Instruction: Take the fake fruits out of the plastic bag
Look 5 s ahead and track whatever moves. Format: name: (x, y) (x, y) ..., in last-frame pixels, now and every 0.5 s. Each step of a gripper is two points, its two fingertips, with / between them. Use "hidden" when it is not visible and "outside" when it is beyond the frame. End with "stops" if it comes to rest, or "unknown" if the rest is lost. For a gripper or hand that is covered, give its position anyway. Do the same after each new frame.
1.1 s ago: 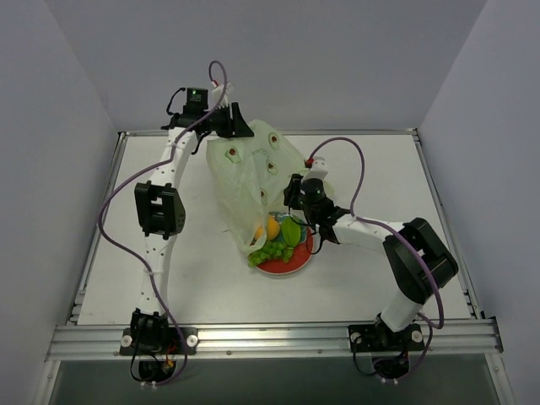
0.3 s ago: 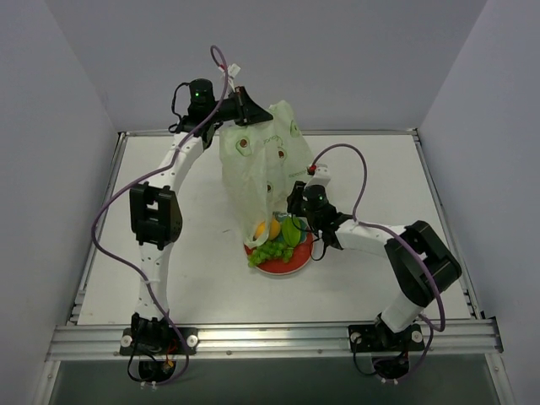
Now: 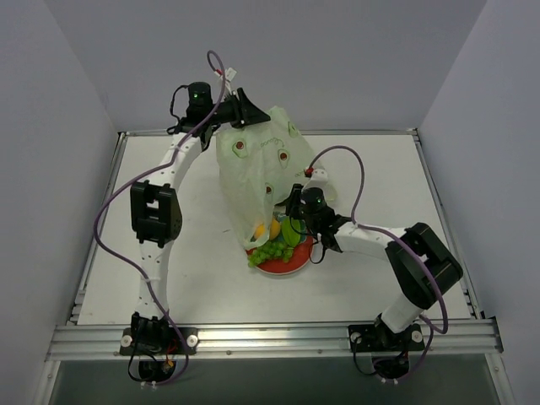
light green plastic bag with avocado print: (262, 169) (247, 169) (244, 169) (245, 168) (245, 165) (244, 163) (244, 162) (245, 162) (249, 163) stops
dark green fake avocado: hidden (272, 202) (272, 202) (270, 202) (270, 201) (271, 200) (278, 205) (295, 224) (302, 241) (300, 243) (296, 246)
robot's left gripper: (266, 118)/(271, 116) (213, 125)/(234, 118) (182, 139)/(208, 131) (212, 222)/(238, 221) (228, 243)/(254, 246) (239, 234)/(249, 235) (243, 225)/(245, 225) (246, 222)/(247, 222) (245, 221)/(253, 221) (236, 221)/(255, 221) (221, 222)/(247, 223)
robot's right gripper: (287, 201)/(292, 201) (276, 197)/(290, 197) (267, 198)/(285, 192) (266, 204)/(282, 197) (264, 209)/(282, 201) (269, 206)/(280, 202) (273, 210)/(285, 206) (314, 242)/(327, 243) (297, 253)/(310, 255) (292, 255)/(304, 259) (284, 257)/(299, 262)

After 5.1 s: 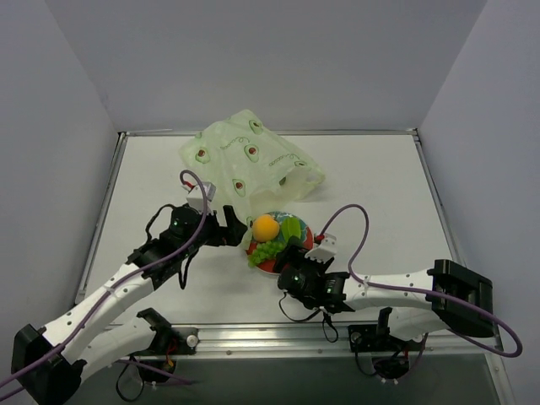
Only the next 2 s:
robot's left gripper: (217, 224)/(243, 226) (203, 231)/(231, 234) (189, 235)/(218, 239) (178, 236)/(208, 241) (168, 237)/(199, 243)
robot's right gripper: (278, 255)/(300, 263) (281, 255)/(301, 261) (302, 253)/(307, 255) (297, 255)/(304, 256) (302, 227)/(332, 230)

